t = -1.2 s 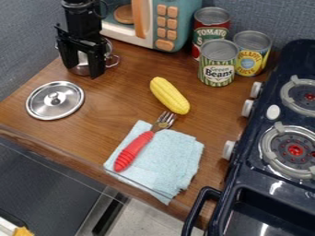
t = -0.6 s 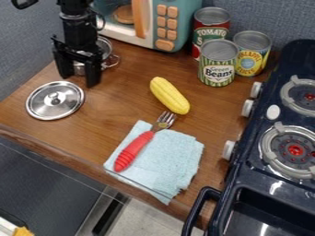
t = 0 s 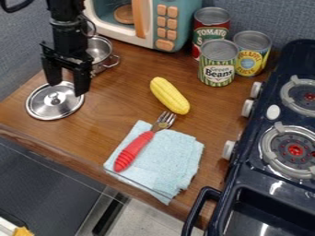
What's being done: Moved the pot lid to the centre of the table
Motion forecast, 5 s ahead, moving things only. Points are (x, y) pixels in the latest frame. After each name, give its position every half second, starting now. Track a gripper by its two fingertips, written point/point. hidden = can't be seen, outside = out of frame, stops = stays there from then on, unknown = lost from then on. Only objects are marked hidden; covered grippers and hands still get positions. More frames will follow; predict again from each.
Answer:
silver pot lid: (55, 101) (55, 101) (55, 101) (55, 101) (55, 101) (55, 101) (55, 101) (58, 98) (62, 77) (81, 68) (101, 76)
black robot gripper: (55, 84)/(82, 94) (45, 85)/(72, 95) (41, 80)/(68, 89) (38, 86)/(65, 95) (39, 94)/(65, 101) (43, 96)/(62, 101) (46, 97)/(58, 101) (50, 94)/(60, 97) (53, 74)/(63, 77) (72, 64)/(83, 68) (92, 73)/(102, 77)

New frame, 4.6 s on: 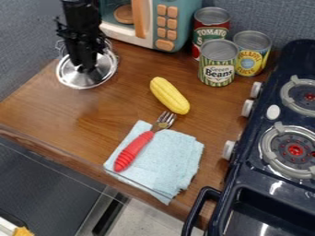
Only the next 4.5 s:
silver pot lid: (87, 68) (104, 78) (121, 89) (124, 95) (118, 98) (116, 101) (115, 104) stops
black robot gripper: (78, 65)/(89, 68) (95, 75)/(106, 79) (113, 85)/(123, 90) (116, 91)/(126, 96) (110, 95)/(120, 99) (105, 94)/(122, 101) (101, 93)/(123, 103) (90, 84)/(116, 96) (75, 77)/(104, 89) (62, 73)/(94, 84)

